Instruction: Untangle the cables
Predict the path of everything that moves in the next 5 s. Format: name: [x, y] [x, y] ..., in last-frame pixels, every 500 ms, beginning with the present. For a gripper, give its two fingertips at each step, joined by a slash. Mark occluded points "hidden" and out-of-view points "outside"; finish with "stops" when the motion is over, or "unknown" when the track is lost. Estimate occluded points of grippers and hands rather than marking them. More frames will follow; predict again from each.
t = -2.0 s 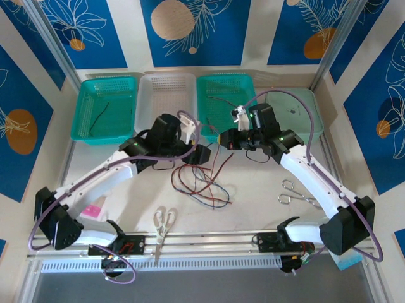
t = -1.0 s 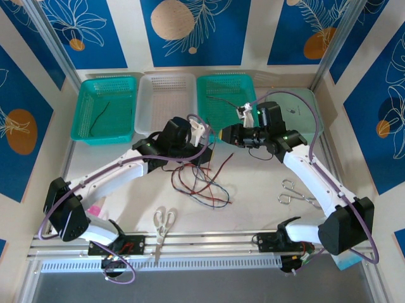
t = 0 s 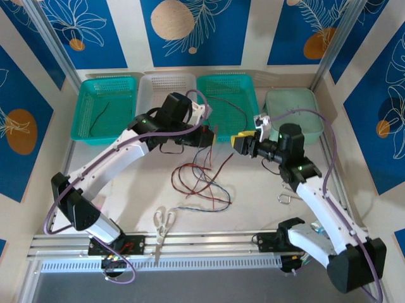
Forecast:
red wire: [207, 161] [205, 156] [204, 145] [203, 136] [202, 132] [201, 130] [201, 129] [202, 119] [218, 94] [225, 75] [222, 74]
thin blue wire: [204, 161] [204, 155] [202, 148] [202, 140] [202, 135] [201, 132] [201, 131] [203, 123] [226, 107] [256, 83] [278, 77]
robot's left gripper: [213, 140]/[214, 140] [215, 122]/[215, 122] [216, 102]/[216, 102] [215, 84]/[215, 84] [215, 76]/[215, 76] [214, 76]/[214, 75] [214, 75]/[214, 75] [212, 73]/[212, 73] [197, 54]/[197, 54] [189, 57]/[189, 57] [163, 72]/[163, 72]
robot's right gripper: [232, 138]/[239, 135] [225, 137]/[232, 126] [217, 125]/[226, 115] [220, 113]/[230, 105] [214, 101]/[224, 93] [203, 87]/[212, 81] [205, 82]/[209, 80] [210, 84]/[210, 84] [233, 85]/[233, 85] [276, 62]/[276, 62] [309, 60]/[309, 60]

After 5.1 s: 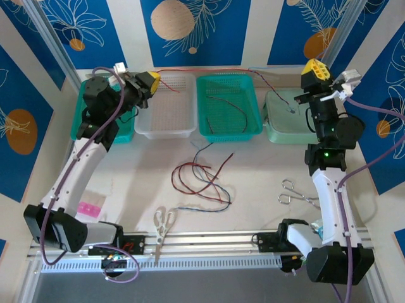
red wire: [221, 74] [189, 77] [168, 81] [145, 91] [109, 73] [199, 63] [226, 92] [227, 106] [226, 111] stops
thin blue wire: [282, 77] [290, 75] [313, 79] [325, 90] [320, 105] [320, 114] [306, 122] [317, 122] [301, 122] [311, 107] [270, 93]
robot's left gripper: [158, 76]/[158, 76] [125, 81]/[125, 81] [98, 76]/[98, 76] [88, 73]/[88, 72] [113, 40]/[113, 40] [174, 9]/[174, 9] [235, 69]/[235, 69] [232, 95]/[232, 95] [225, 126]/[225, 126] [222, 112]/[233, 111] [205, 86]/[219, 86]
robot's right gripper: [314, 61]/[314, 61] [335, 67]/[335, 67] [353, 75]/[353, 75] [361, 85]/[362, 85] [353, 89]/[353, 89] [346, 91]/[346, 91] [345, 91]/[345, 91] [340, 89]/[340, 89] [334, 87]/[334, 87] [328, 85]/[328, 85] [283, 60]/[283, 60]

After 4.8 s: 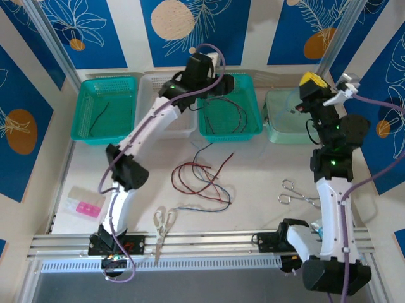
thin blue wire: [289, 101] [242, 82] [193, 72] [171, 97] [167, 113] [163, 119] stops
robot's left gripper: [218, 83]/[231, 83] [182, 118]/[196, 118] [164, 151]/[176, 149] [152, 152]/[165, 148] [152, 152]/[164, 148] [151, 156]/[164, 151] [153, 158]/[166, 154] [156, 168]/[170, 164] [159, 170]/[172, 167] stops
robot's right gripper: [309, 74]/[309, 74] [243, 41]/[243, 41] [196, 20]/[196, 20] [170, 68]/[170, 68] [174, 106]/[174, 106] [170, 101]/[181, 98] [214, 114]/[227, 113] [232, 176]/[240, 176] [230, 174]/[237, 175] [226, 164]/[233, 166] [221, 164]/[226, 165]

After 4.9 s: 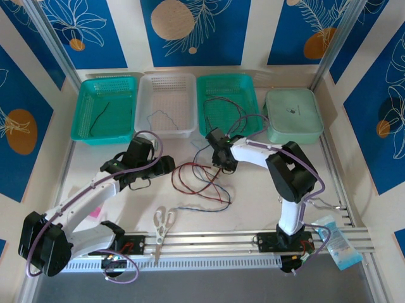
red wire: [201, 176] [202, 176] [202, 176] [202, 176] [202, 176] [203, 176] [205, 176] [211, 170] [223, 148] [229, 124] [230, 117]
black wire: [201, 176] [201, 176] [201, 176] [201, 176] [201, 176] [201, 176] [204, 176] [208, 175] [217, 160] [221, 143] [216, 138]
red and black twisted cable: [196, 183] [196, 183] [197, 183] [197, 183] [197, 183] [197, 183] [198, 183] [203, 180] [204, 177] stops
robot's left gripper: [160, 169]/[173, 165] [160, 169]/[173, 165] [160, 168]/[173, 165] [161, 167]/[174, 163] [161, 168]/[174, 164] [161, 168]/[174, 164] [161, 167]/[174, 164] [165, 159]/[178, 156] [174, 147]/[186, 143] [197, 118]/[208, 114] [206, 119]/[217, 114]
robot's right gripper: [221, 164]/[226, 165] [225, 164]/[225, 164] [233, 159]/[233, 159] [228, 161]/[234, 163] [224, 162]/[228, 163] [226, 162]/[227, 162] [233, 164]/[233, 164] [241, 148]/[242, 149] [243, 110]/[243, 110] [242, 81]/[242, 81] [238, 80]/[238, 80]

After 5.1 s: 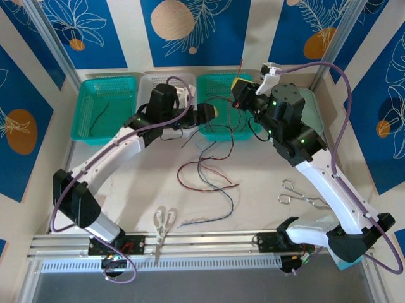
red wire: [230, 117] [229, 117] [228, 115] [233, 104] [258, 81] [268, 72] [269, 73] [297, 93] [332, 117] [321, 99] [275, 62]
black wire: [215, 138] [215, 138] [214, 137] [210, 129] [204, 109] [175, 92] [142, 86] [121, 92] [101, 100] [89, 98] [95, 102]
robot's left gripper: [205, 118]/[217, 114] [197, 117]/[208, 131] [202, 125]/[205, 133] [197, 121]/[197, 121] [170, 111]/[170, 111] [129, 95]/[129, 95] [84, 90]/[84, 90] [61, 91]/[62, 91] [56, 92]/[56, 91] [61, 81]/[62, 81] [57, 73]/[58, 72]
robot's right gripper: [237, 80]/[237, 80] [236, 80]/[236, 80] [236, 79]/[237, 79] [259, 68]/[259, 68] [308, 53]/[308, 53] [344, 53]/[344, 53] [351, 58]/[351, 59] [367, 77]/[367, 77] [376, 82]/[376, 82] [355, 68]/[355, 68] [302, 13]/[302, 13]

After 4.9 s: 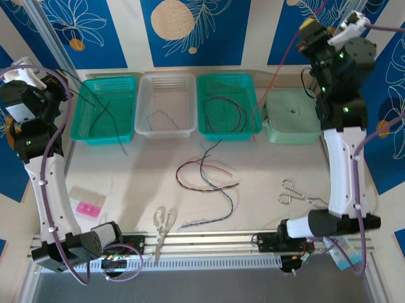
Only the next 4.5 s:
red wire: [280, 65] [255, 49] [242, 79] [229, 108] [226, 115] stops
black wire: [95, 104] [97, 93] [97, 97] [97, 100] [100, 94] [104, 92] [110, 94] [115, 97] [116, 107] [116, 114]
robot's left gripper: [57, 73]/[57, 72] [59, 74]/[59, 74] [60, 74]/[60, 74] [63, 77]/[63, 77] [71, 80]/[71, 80] [49, 51]/[50, 51] [67, 67]/[67, 66] [90, 88]/[90, 87] [100, 113]/[100, 113] [96, 114]/[112, 106]
robot's right gripper: [310, 22]/[310, 22] outside [252, 53]/[252, 53] [230, 102]/[230, 102] [223, 107]/[232, 109] [232, 81]/[244, 84] [237, 83]/[249, 87] [242, 80]/[254, 85] [254, 80]/[266, 86] [251, 93]/[263, 98]

